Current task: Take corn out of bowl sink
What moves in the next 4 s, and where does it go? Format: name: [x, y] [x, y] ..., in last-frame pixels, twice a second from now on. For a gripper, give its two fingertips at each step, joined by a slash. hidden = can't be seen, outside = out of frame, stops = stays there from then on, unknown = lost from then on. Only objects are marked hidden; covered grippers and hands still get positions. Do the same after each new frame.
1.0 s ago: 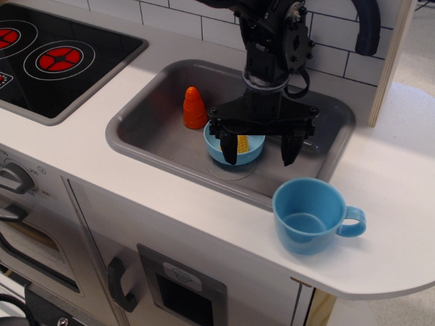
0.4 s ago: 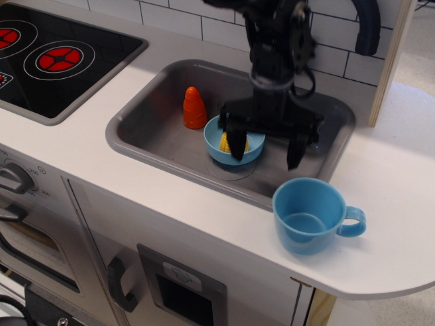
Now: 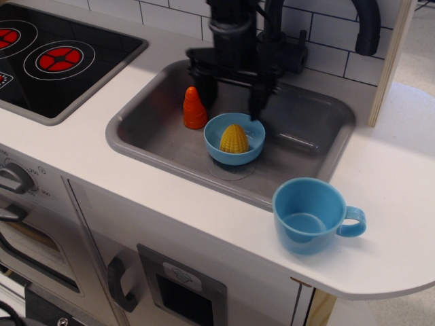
yellow toy corn: [234, 141] [234, 141] [234, 141] [234, 141] [237, 141] [246, 121] [210, 134] [173, 145] [175, 159]
black robot gripper: [208, 110]/[254, 119] [211, 115]/[254, 129] [215, 120]/[254, 139] [220, 128]/[245, 140] [226, 130]/[248, 139] [233, 109]/[256, 116] [198, 120]/[220, 128] [159, 134]/[180, 142] [159, 151]/[180, 161]

